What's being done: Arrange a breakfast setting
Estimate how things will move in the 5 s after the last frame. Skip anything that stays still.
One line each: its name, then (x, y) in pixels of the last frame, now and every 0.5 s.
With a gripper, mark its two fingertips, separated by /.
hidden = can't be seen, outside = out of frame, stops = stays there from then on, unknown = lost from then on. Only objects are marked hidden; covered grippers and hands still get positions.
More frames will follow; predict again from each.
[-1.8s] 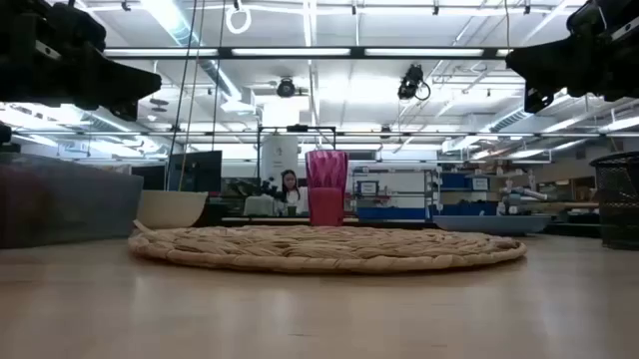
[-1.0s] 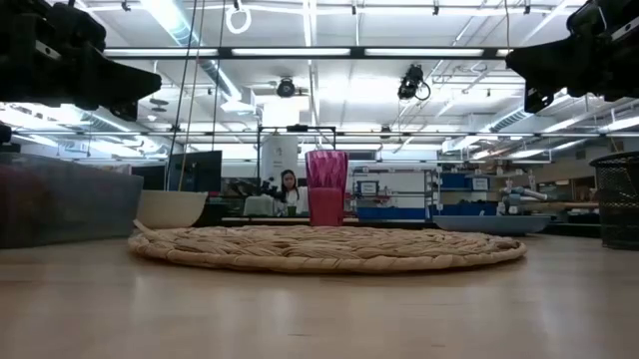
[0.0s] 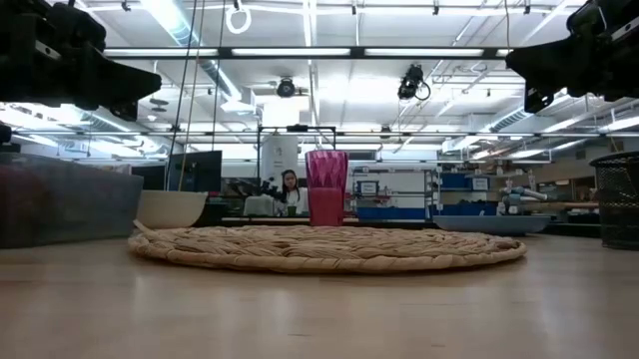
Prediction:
blue plate: (492, 224) (492, 224) (492, 224) (492, 224) (492, 224) (492, 224) (488, 209) (476, 170) (464, 131) (321, 89) (224, 163)
robot's left gripper: (165, 85)/(161, 82) (165, 85)/(161, 82) (165, 85)/(161, 82) (165, 85)/(161, 82) (165, 84)/(161, 81) (155, 7)/outside outside outside outside outside outside
robot's right gripper: (506, 48)/(503, 51) (506, 48)/(503, 51) (508, 30)/(505, 34) outside (453, 60)/(458, 66) (456, 175)/(471, 174) (465, 226)/(478, 223) (479, 209)/(480, 209) (455, 101)/(455, 101) (372, 62)/(371, 62) (350, 194)/(348, 194)

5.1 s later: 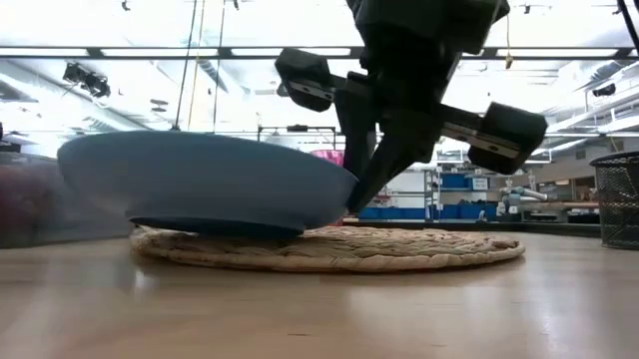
blue plate: (208, 183) (214, 193) (221, 203) (228, 212) stops
cream bowl: hidden hidden hidden hidden hidden hidden hidden (196, 150) (276, 118) (348, 167) (351, 196)
robot's left gripper: outside outside outside (207, 20)/(214, 9) (197, 131)/(215, 127) (180, 194)/(197, 197) (186, 206)/(189, 206) (215, 127)/(215, 127) (317, 102)/(318, 101) (373, 166)/(373, 166) (376, 191)/(377, 192)
robot's right gripper: (346, 201)/(344, 200) (338, 175)/(336, 174) (347, 199)/(337, 195) (396, 119)/(360, 111) outside outside outside outside outside outside outside

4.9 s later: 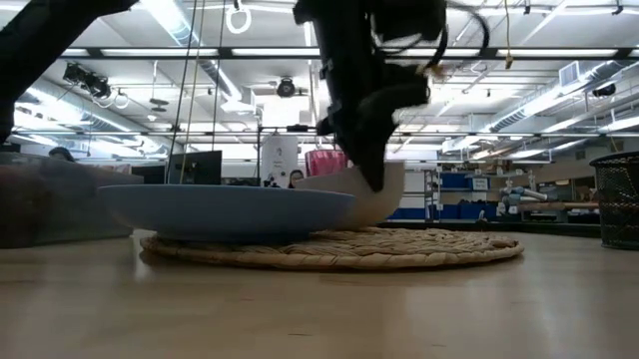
robot's left gripper: (373, 188)/(374, 188) (377, 187)/(378, 187) (359, 181)/(369, 180) (371, 50)/(383, 27) outside outside outside outside outside outside outside

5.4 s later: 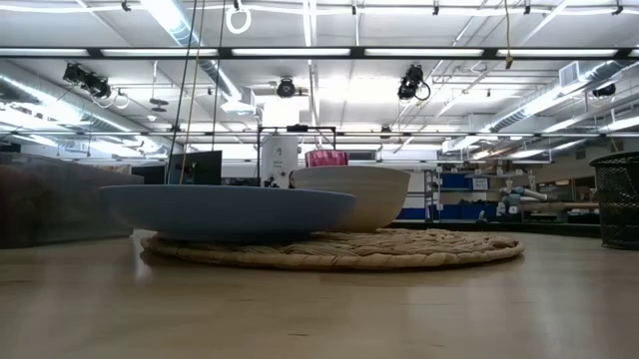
slice of bread: hidden (272, 8) (230, 139) hidden hidden hidden hidden hidden hidden hidden hidden
robot's right gripper: outside outside (240, 95)/(239, 94) (249, 140)/(243, 130) (278, 131)/(262, 125) outside outside outside outside outside outside

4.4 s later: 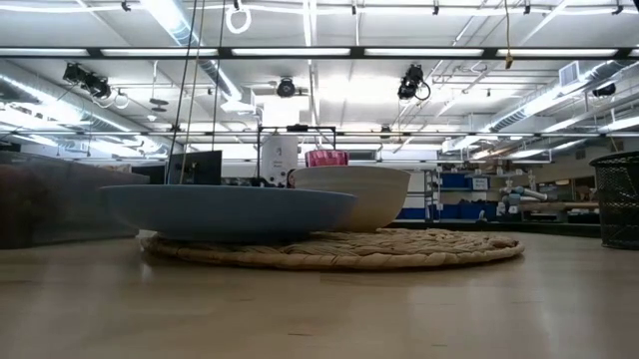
orange Cheerios cereal box: hidden hidden hidden hidden (72, 14) (88, 8) hidden hidden hidden hidden hidden

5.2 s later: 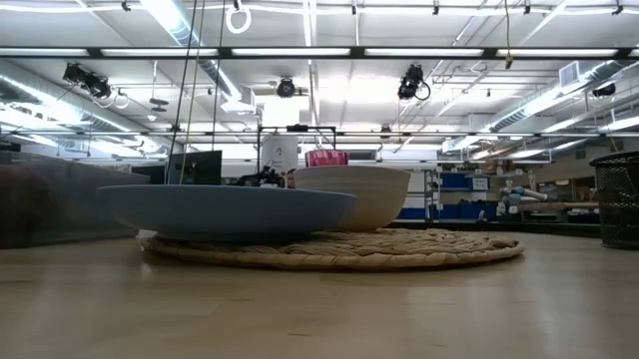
orange Cheerios cereal box: hidden hidden hidden hidden hidden hidden hidden hidden (524, 4) (507, 14) (488, 40)
robot's right gripper: outside outside outside outside outside outside outside outside outside outside outside/(541, 19)

